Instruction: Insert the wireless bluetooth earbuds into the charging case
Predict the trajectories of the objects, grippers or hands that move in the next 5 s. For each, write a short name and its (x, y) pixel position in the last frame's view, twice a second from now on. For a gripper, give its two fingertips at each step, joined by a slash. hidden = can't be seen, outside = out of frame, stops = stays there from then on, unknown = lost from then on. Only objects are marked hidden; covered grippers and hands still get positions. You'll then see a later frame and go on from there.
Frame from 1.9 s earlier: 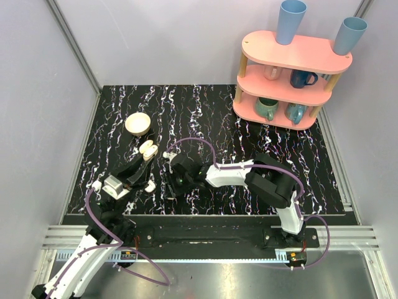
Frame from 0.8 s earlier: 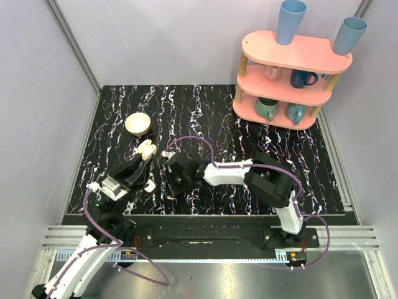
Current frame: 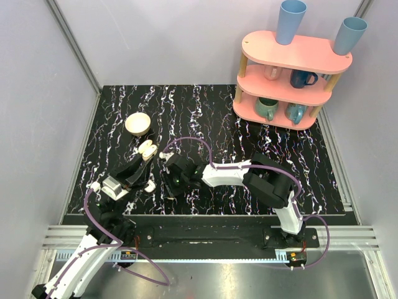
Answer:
cream earbud charging case: (147, 149) (148, 150) (148, 150) (152, 153) (160, 160) (163, 163) (164, 163) stops
white wireless earbud: (170, 198) (171, 197) (182, 182) (190, 152) (184, 148) (179, 153) (175, 162) (172, 165) stops
left gripper: (142, 154)/(152, 158) (142, 154)/(152, 158) (143, 154)/(153, 158) (147, 158)/(156, 162) (154, 163)/(163, 169) (157, 165)/(166, 172) (158, 166)/(167, 172) stops
right gripper: (169, 196)/(173, 197) (169, 195)/(174, 196) (181, 180)/(185, 182) (190, 150)/(191, 153) (184, 146)/(185, 150) (179, 150)/(180, 155) (176, 158)/(178, 163) (173, 160)/(175, 165) (171, 159)/(174, 164) stops

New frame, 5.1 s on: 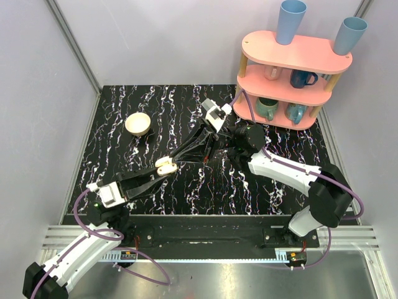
cream earbud charging case: (166, 166) (166, 165) (165, 164) (165, 164) (165, 163) (163, 161) (162, 158) stops
left gripper: (160, 168)/(169, 174) (159, 167)/(168, 174) (159, 167)/(168, 174) (159, 167)/(168, 173) (158, 166)/(167, 173) (156, 164)/(165, 170) (155, 162)/(164, 168) (156, 160)/(165, 167) stops
right gripper: (170, 158)/(173, 162) (169, 157)/(172, 161) (169, 156)/(172, 160) (170, 154)/(172, 160) (171, 152)/(174, 160) (177, 144)/(177, 156) (180, 139)/(178, 154) (176, 143)/(174, 156) (174, 146)/(170, 157) (175, 142)/(171, 154) (176, 139)/(171, 151)

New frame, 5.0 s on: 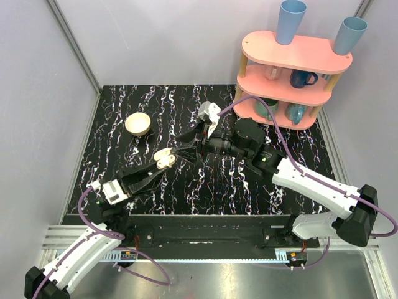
right gripper: (176, 139)/(171, 151) (177, 136)/(170, 150) (185, 126)/(177, 140) (182, 133)/(176, 148) (181, 137)/(173, 152) (179, 138)/(172, 153) (177, 138)/(171, 153) (176, 137)/(169, 153) stops

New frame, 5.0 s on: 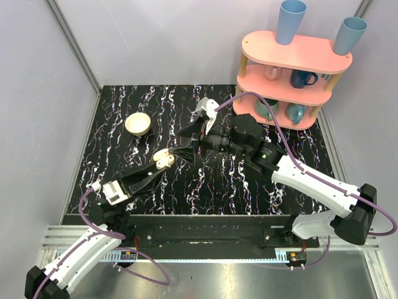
cream earbud charging case: (164, 158) (162, 158) (162, 154) (161, 151) stops
white wireless earbud: (168, 162) (167, 161) (166, 157) (164, 154) (162, 153) (162, 153) hidden hidden hidden hidden hidden
left gripper: (157, 161)/(166, 168) (156, 161)/(165, 167) (155, 158)/(164, 163) (154, 156)/(164, 161) stops
right gripper: (175, 134)/(169, 151) (177, 132)/(170, 150) (180, 129)/(167, 145) (175, 136)/(165, 147) (172, 138)/(163, 148) (169, 140)/(161, 151) (166, 141)/(159, 153) stops

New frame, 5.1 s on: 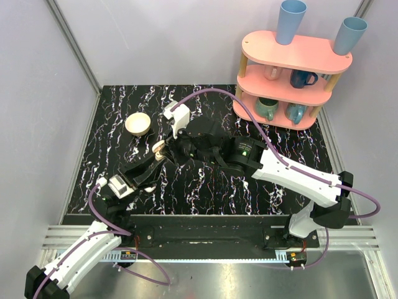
cream earbud charging case: (160, 150) (162, 152) (167, 159) (167, 162) (169, 162) (171, 164) (173, 165) stops
white wireless earbud: hidden (167, 154) (171, 161) (172, 165) (174, 165) (175, 167) stops
white wireless earbud: hidden hidden (189, 145) (191, 159) (182, 162) (182, 161) (182, 162) (179, 160) (181, 159) (184, 160) (184, 163)
left gripper: (155, 155)/(165, 159) (156, 157)/(166, 161) (160, 162)/(169, 168) (161, 165)/(170, 172) (163, 165)/(172, 172) (165, 166)/(173, 174) stops
right gripper: (165, 143)/(160, 153) (177, 145)/(174, 150) (187, 142)/(186, 149) (188, 155)/(189, 164) (179, 158)/(183, 166) (178, 158)/(182, 165) (178, 159)/(183, 167) (176, 157)/(179, 165) (178, 156)/(181, 164) (181, 157)/(184, 165) (181, 160)/(185, 168)

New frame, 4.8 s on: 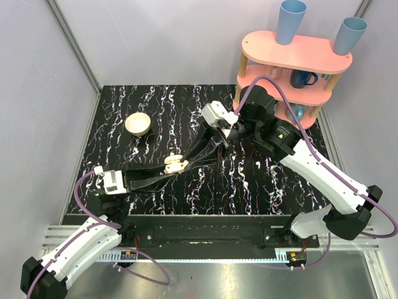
cream earbud charging case: (174, 164) (174, 164) (175, 164) (176, 163) (176, 163) (174, 161) (173, 162) (173, 161) (168, 151) (168, 152) hidden
left gripper: (168, 166)/(176, 174) (168, 166)/(176, 174) (169, 165)/(177, 174) (169, 165)/(177, 173) (169, 164)/(177, 173) (167, 163)/(176, 171) (167, 162)/(176, 170) (166, 161)/(175, 168) (161, 154)/(171, 158) stops
right gripper: (182, 159)/(186, 168) (177, 160)/(182, 168) (177, 159)/(182, 168) (178, 159)/(182, 168) (178, 159)/(182, 168) (177, 156)/(182, 167) (175, 146)/(181, 165) (178, 126)/(180, 147) (177, 136)/(172, 150) (173, 138)/(166, 151) (169, 142)/(161, 153)

